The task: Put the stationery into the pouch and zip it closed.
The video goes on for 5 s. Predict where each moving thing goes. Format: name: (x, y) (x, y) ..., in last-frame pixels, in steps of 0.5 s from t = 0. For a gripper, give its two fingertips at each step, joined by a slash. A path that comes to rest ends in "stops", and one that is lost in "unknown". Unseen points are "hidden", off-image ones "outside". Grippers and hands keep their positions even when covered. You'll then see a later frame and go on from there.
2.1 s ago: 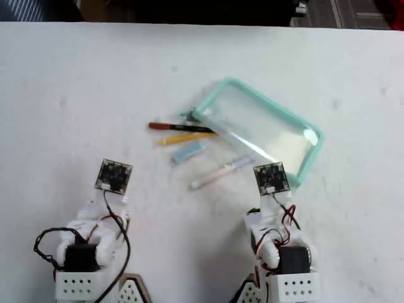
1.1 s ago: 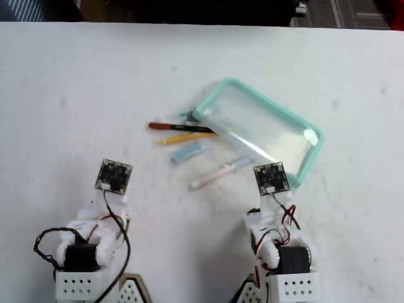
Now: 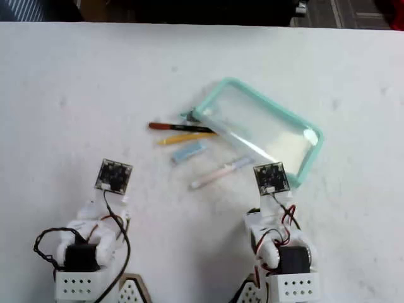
left gripper: (115, 203)/(119, 205) (115, 201)/(119, 202) (116, 194)/(119, 196) (124, 177)/(128, 178) (127, 179)/(131, 180) (127, 184)/(131, 186) (127, 184)/(131, 186) (124, 185)/(128, 187) (104, 131)/(108, 132) (117, 130)/(121, 130) (127, 128)/(131, 128)
right gripper: (254, 208)/(263, 206) (254, 208)/(263, 206) (254, 208)/(263, 206) (254, 208)/(263, 206) (254, 208)/(263, 206) (255, 186)/(264, 185) (218, 164)/(241, 153) (242, 163)/(252, 161) (259, 160)/(267, 158) (259, 161)/(266, 159) (255, 165)/(263, 162)

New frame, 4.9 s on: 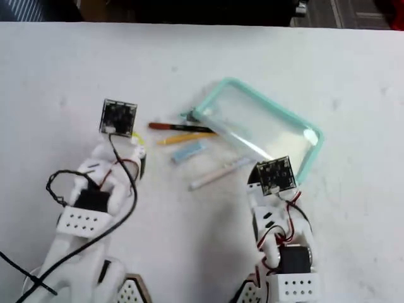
clear pouch with teal zipper: (258, 131) (258, 131) (258, 131) (258, 131) (258, 131) (258, 131) (273, 139) (280, 145) stops
left gripper: (127, 128)/(131, 129) (127, 126)/(131, 127) (127, 126)/(131, 127) (121, 122)/(125, 122) stops
right gripper: (258, 162)/(266, 160) (242, 175)/(252, 170) (229, 166)/(241, 158) (209, 140)/(223, 129) (198, 105)/(215, 92) (198, 107)/(216, 93) (213, 123)/(230, 109) (215, 131)/(228, 115) (210, 146)/(221, 126) (213, 148)/(223, 130) (216, 143)/(222, 133)

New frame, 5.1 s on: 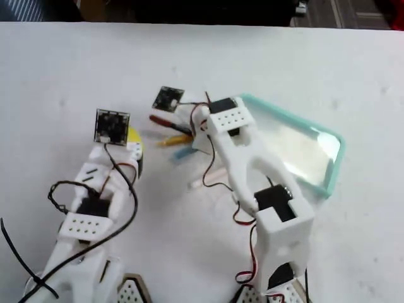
clear pouch with teal zipper: (280, 145) (271, 145) (271, 144) (269, 144) (267, 144) (263, 147) (257, 150) (252, 153) (254, 160) (252, 161) (247, 162)
pink and lavender pen: (226, 171) (226, 171) (226, 171) (227, 171) (227, 170) (225, 167) (223, 161) (220, 156) stops
black marker with red-brown ends: (187, 131) (184, 146) (184, 146) (185, 147) stops
left gripper: (121, 122)/(125, 122) (121, 122)/(125, 122) (122, 122)/(126, 123) (122, 122)/(126, 123) (122, 122)/(126, 123) (125, 124)/(129, 125) (131, 127)/(135, 128) (136, 129)/(140, 131) (137, 130)/(141, 131) (141, 136)/(148, 138) (149, 150)/(170, 166)
right gripper: (216, 141)/(222, 133) (210, 125)/(218, 112) (200, 136)/(210, 119) (203, 139)/(210, 127) (205, 143)/(211, 134) (212, 138)/(216, 131) (220, 126)/(226, 120) (229, 115)/(235, 110) (235, 132)/(241, 126) (231, 131)/(238, 126) (222, 134)/(228, 129)

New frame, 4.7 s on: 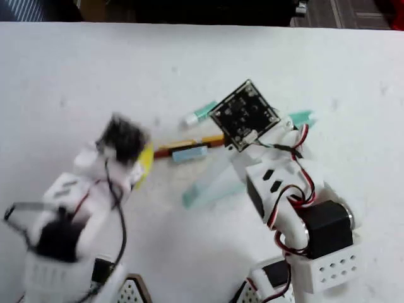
clear pouch with teal zipper: (251, 161) (244, 163) (236, 166) (227, 171) (216, 174) stops
pink and lavender pen: (220, 156) (220, 156) (220, 156) hidden hidden hidden hidden (225, 167) stops
left gripper: (144, 139)/(152, 143) (153, 158)/(182, 182) (171, 167)/(207, 204) (197, 163)/(220, 198) (194, 164)/(207, 181) (187, 170)/(202, 178) (186, 172)/(201, 178) (186, 173)/(202, 179) (186, 174)/(202, 180) stops
right gripper: (229, 131)/(235, 126) (217, 137)/(223, 132) (204, 144)/(210, 139) (188, 155)/(194, 149) (171, 163)/(177, 158) (188, 140)/(195, 136) (206, 127)/(212, 122) (222, 116)/(228, 112) (230, 111)/(236, 107) (239, 105)/(252, 100) (269, 103)/(293, 95)

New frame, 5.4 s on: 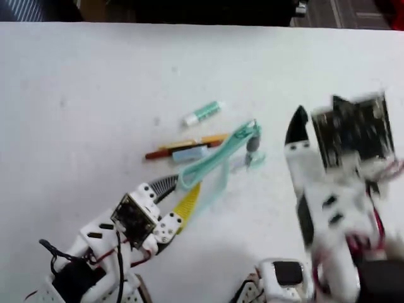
clear pouch with teal zipper: (213, 172) (218, 174) (216, 173) (167, 149) (116, 126) (121, 140) (122, 141) (123, 141) (136, 141) (183, 156) (202, 165)
pink and lavender pen: (225, 167) (225, 167) (225, 167) (223, 162) (220, 156) (220, 156) (222, 159) (231, 174) (238, 170) (277, 142) (301, 133)
left gripper: (186, 177)/(201, 182) (189, 177)/(209, 188) (190, 178)/(214, 192) (144, 163)/(167, 167) (89, 144)/(109, 138) (97, 150)/(116, 146) (99, 150)/(117, 147) (100, 150)/(119, 147) (111, 150)/(131, 147) (155, 165)/(178, 166) (173, 174)/(194, 181)
right gripper: (301, 105)/(335, 95) (292, 108)/(319, 101) (274, 115)/(296, 108) (261, 125)/(281, 117) (268, 128)/(289, 121) (250, 137)/(271, 136) (248, 143)/(265, 149) (245, 146)/(254, 151) (248, 139)/(257, 143) (285, 99)/(296, 101) (310, 84)/(326, 83)

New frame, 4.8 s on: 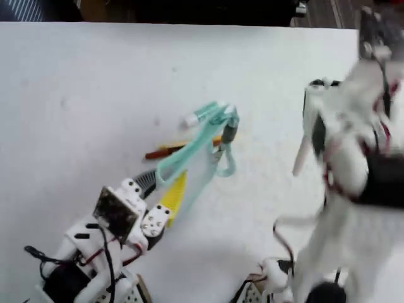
clear pouch with teal zipper: (194, 158) (215, 175) (211, 179) (211, 178) (209, 178) (199, 176) (169, 157) (153, 146) stops
pink and lavender pen: (307, 137) (292, 127) (238, 139) (215, 144) (202, 169) hidden hidden hidden hidden hidden hidden
left gripper: (165, 169)/(187, 172) (186, 181)/(206, 195) (181, 177)/(210, 191) (179, 176)/(209, 190) (177, 176)/(208, 190) (172, 176)/(197, 185) (145, 163)/(167, 167) (130, 155)/(151, 157) stops
right gripper: (316, 82)/(332, 83) (302, 87)/(318, 83) (254, 103)/(269, 96) (221, 104)/(236, 96) (199, 116)/(233, 95) (194, 124)/(240, 93) (210, 107)/(246, 86) (218, 124)/(240, 110) (222, 143)/(238, 129) (221, 147)/(232, 131) (222, 141)/(226, 133)

